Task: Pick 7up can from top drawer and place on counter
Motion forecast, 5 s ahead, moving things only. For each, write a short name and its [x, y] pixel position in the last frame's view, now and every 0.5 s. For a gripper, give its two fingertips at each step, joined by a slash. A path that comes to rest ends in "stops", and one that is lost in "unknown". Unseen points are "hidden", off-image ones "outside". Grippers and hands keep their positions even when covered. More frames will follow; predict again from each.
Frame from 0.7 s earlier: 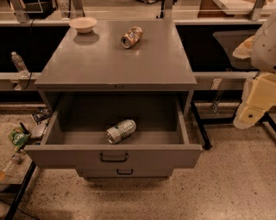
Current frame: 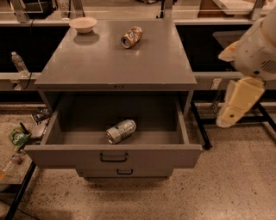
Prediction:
silver and green 7up can: [121, 131] [121, 131] [121, 131] [121, 131] [121, 131] [121, 131] [121, 131] [121, 131] [121, 131] [123, 131] [130, 131]
robot gripper with yellow fingers: [222, 125]/[220, 57] [185, 126]/[174, 66] [166, 129]/[151, 73] [158, 133]/[142, 81] [151, 139]/[132, 93] [145, 138]/[122, 97] [140, 137]/[115, 101] [135, 138]/[111, 106] [129, 138]/[112, 116] [127, 139]/[115, 123] [133, 139]/[124, 124]

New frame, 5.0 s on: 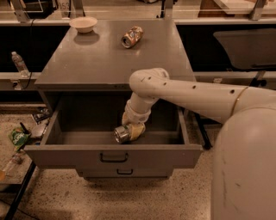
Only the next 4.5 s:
silver and green 7up can: [130, 131] [138, 120] [146, 109] [150, 100] [147, 90] [144, 76] [141, 67] [139, 65] [138, 65] [138, 63]
robot gripper with yellow fingers: [133, 139]/[124, 124] [139, 129]/[132, 113] [145, 119]/[140, 102] [148, 110]/[144, 93] [146, 100]/[142, 84] [144, 85]/[140, 69] [142, 75]/[138, 61] [139, 74]/[136, 60] [138, 75]/[136, 58] [139, 78]/[135, 53]

